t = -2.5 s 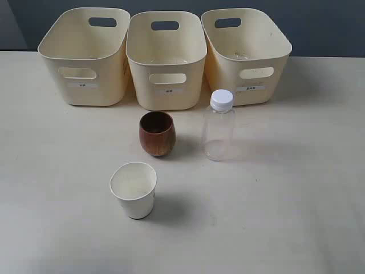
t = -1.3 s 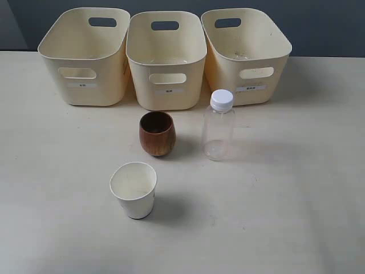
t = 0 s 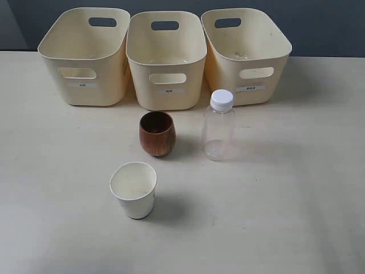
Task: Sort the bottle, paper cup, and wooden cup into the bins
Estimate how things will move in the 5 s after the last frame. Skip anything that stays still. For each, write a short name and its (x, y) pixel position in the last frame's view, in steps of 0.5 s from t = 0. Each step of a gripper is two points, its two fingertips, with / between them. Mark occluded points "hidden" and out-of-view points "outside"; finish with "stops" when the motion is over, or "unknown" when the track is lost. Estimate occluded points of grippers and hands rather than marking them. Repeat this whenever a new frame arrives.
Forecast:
clear plastic bottle with white cap: (219, 126) (219, 126) (219, 126) (219, 126) (219, 126) (219, 126) (219, 126) (219, 126) (219, 126) (220, 120) (223, 68)
robot's right gripper: outside outside outside outside outside (214, 45)/(241, 27) (210, 81)/(233, 65) (203, 92)/(230, 75) (203, 105)/(229, 88) (208, 106)/(225, 95) (213, 39)/(233, 26)

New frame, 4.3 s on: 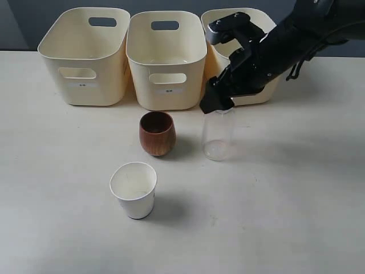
clear plastic bottle with white cap: (219, 126) (221, 112) (226, 1) (227, 18) (229, 35) (227, 45) (227, 56) (227, 71) (226, 78) stops
cream plastic bin: (246, 56) (246, 56) (246, 56) (245, 57) (245, 58) (243, 60) (243, 63) stops
robot's right gripper: (203, 108)/(229, 91) (210, 97)/(226, 85) outside outside (222, 12)/(244, 3) (219, 23)/(240, 13) (216, 35)/(236, 27) (222, 62)/(241, 53) (222, 63)/(241, 54) (220, 60)/(242, 51) (218, 57)/(245, 47)

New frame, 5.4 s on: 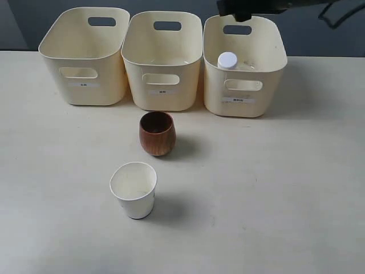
clear plastic bottle with white cap: (226, 78) hidden hidden hidden (222, 71) (222, 71) (222, 71) (222, 71) (222, 71) (222, 71) hidden
white paper cup: (134, 190) (134, 190) (134, 190) (134, 190) (134, 190) (135, 190) (140, 190) (144, 191) (143, 191) (130, 167) (106, 90)
robot's right gripper: (220, 4)/outside (138, 58)/(165, 25) (138, 132)/(160, 103) (139, 162)/(159, 135) (143, 180)/(162, 154) (143, 177)/(159, 156) (150, 174)/(156, 164) (152, 171)/(152, 170) (151, 171)/(151, 170) (144, 172)/(144, 171) (116, 65)/(117, 64)

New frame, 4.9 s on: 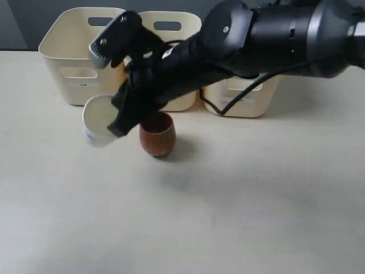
white paper cup: (103, 120) (122, 4) (155, 15) (171, 46) (178, 58) (173, 70) (163, 77) (164, 77) (165, 77) hidden hidden
robot's right gripper: (117, 108)/(117, 107) outside (174, 3)/(174, 2) (183, 43)/(184, 43) (191, 52)/(191, 52) (186, 54)/(197, 49) (186, 40)/(197, 35) (145, 40)/(157, 32) (145, 93)/(155, 82) (149, 125)/(162, 110) (152, 128)/(165, 113)

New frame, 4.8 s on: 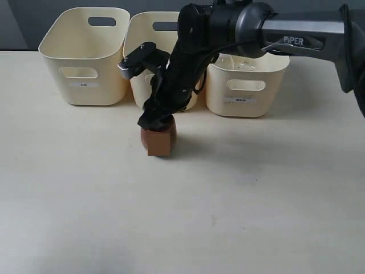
brown wooden cup: (159, 134) (159, 133) (160, 133) (160, 134) (149, 121) (64, 48) hidden hidden hidden (83, 64) (90, 61)
robot's right gripper: (151, 128)/(164, 114) (149, 129)/(162, 114) (141, 135)/(154, 120) (146, 144)/(155, 133) (136, 131)/(138, 128) (56, 61)/(59, 57) outside (84, 32)/(87, 30) (84, 40)/(87, 38) (84, 44)/(91, 39) (83, 45)/(92, 39)

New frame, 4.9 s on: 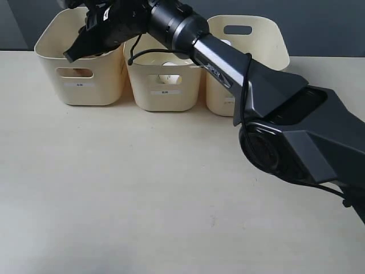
brown wooden cup: (87, 63) (103, 55) (110, 48) (106, 51) stops
robot's right gripper: (83, 45)/(92, 39) (70, 26)/(71, 25) outside outside stops

